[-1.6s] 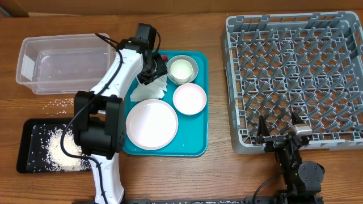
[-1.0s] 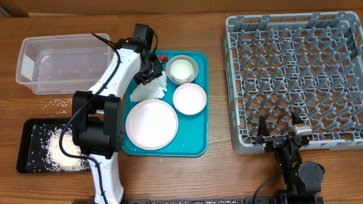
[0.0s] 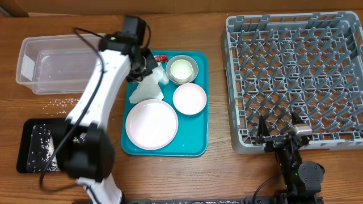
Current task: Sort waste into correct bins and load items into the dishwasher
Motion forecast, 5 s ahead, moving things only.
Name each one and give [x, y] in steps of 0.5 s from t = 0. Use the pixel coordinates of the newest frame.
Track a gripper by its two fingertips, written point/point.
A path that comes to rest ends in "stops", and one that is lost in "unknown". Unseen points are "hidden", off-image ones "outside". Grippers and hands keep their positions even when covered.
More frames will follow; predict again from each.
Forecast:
crumpled white napkin: [154, 73] [119, 63] [84, 53] [87, 67] [86, 68] stops
crumpled white napkin: [148, 85] [148, 85] [148, 85] [148, 85] [148, 85] [148, 85] [147, 85] [146, 84] [147, 75] [144, 61] [100, 55]
robot's left gripper: [146, 71]/[146, 71] [109, 59]/[109, 59] [69, 51]/[69, 51] [77, 61]/[83, 55] [94, 60]/[107, 52] [133, 73]/[148, 70] [141, 83]/[155, 83] [145, 89]/[152, 88] [148, 92]/[148, 92] [142, 63]/[142, 63] [92, 56]/[92, 56]

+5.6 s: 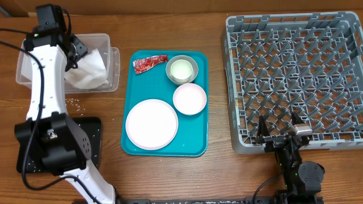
red wrapper: [149, 63] [149, 63] [149, 63] [150, 63] [154, 62] [157, 62] [151, 44] [103, 48] [69, 62] [75, 64] [77, 64]
robot's left gripper: [70, 62]/[79, 54] [89, 55]/[95, 51] [135, 46]/[148, 45] [145, 50]/[157, 52] [148, 59]/[162, 62] [154, 63]/[158, 64] [153, 52]/[153, 52] [88, 39]/[88, 39] [74, 58]/[76, 50] [78, 60]/[81, 51] [18, 96]/[31, 63]

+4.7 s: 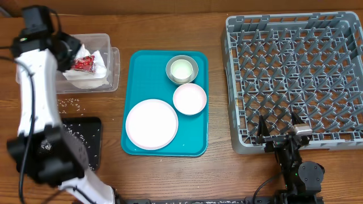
robot's left gripper: [69, 59]/[74, 48] [17, 114]/[31, 80] [16, 116]/[30, 83] stops
robot's right gripper: [261, 116]/[292, 112] [261, 116]/[292, 112] [259, 117]/[289, 112] [246, 139]/[252, 121] [282, 125]/[285, 106] [240, 75]/[256, 65] [168, 97]/[195, 88] [161, 95]/[187, 88] [146, 90]/[171, 83] [160, 89]/[181, 89] [167, 93]/[183, 95]

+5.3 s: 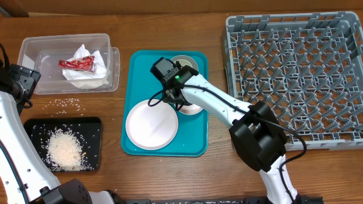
small pink bowl: [189, 99] [198, 91] [206, 83] [267, 66] [282, 72] [271, 77] [267, 80] [266, 83] [264, 85] [261, 86] [261, 87]
robot's right gripper: [172, 97]/[183, 98] [178, 101]/[178, 101] [185, 84]/[185, 84] [262, 50]/[263, 50] [285, 59]/[285, 59] [276, 70]/[276, 70] [271, 69]/[271, 69] [270, 74]/[270, 74] [270, 76]/[270, 76] [265, 76]/[265, 76] [264, 79]/[264, 79]

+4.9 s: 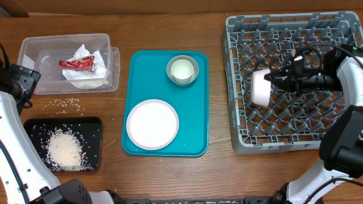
small pink bowl: [261, 87] [262, 87] [264, 89] [271, 98] [275, 105] stops
robot's right gripper: [264, 78]/[264, 78] [264, 78]/[264, 78] [270, 79]/[270, 80] [285, 81]/[287, 84] [295, 84]/[300, 88] [242, 88]/[247, 89] [170, 67]/[186, 66] [164, 74]/[178, 72] [168, 74]/[176, 72] [173, 76]/[176, 75] [174, 67]/[174, 67]

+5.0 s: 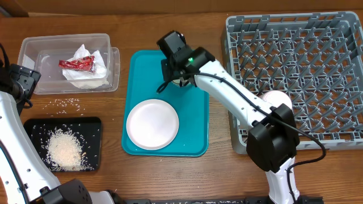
white cup: hidden hidden [276, 52] [264, 58] [260, 62] [274, 67] [277, 68] stops
robot's right gripper: [174, 67]/[174, 67] [242, 35]/[242, 35] [281, 41]/[281, 41] [276, 51]/[276, 51] [274, 54]/[274, 55] [288, 57]/[288, 57] [301, 62]/[301, 66] [299, 53]/[302, 58] [200, 54]/[220, 56] [163, 79]/[183, 74] [159, 82]/[176, 73]

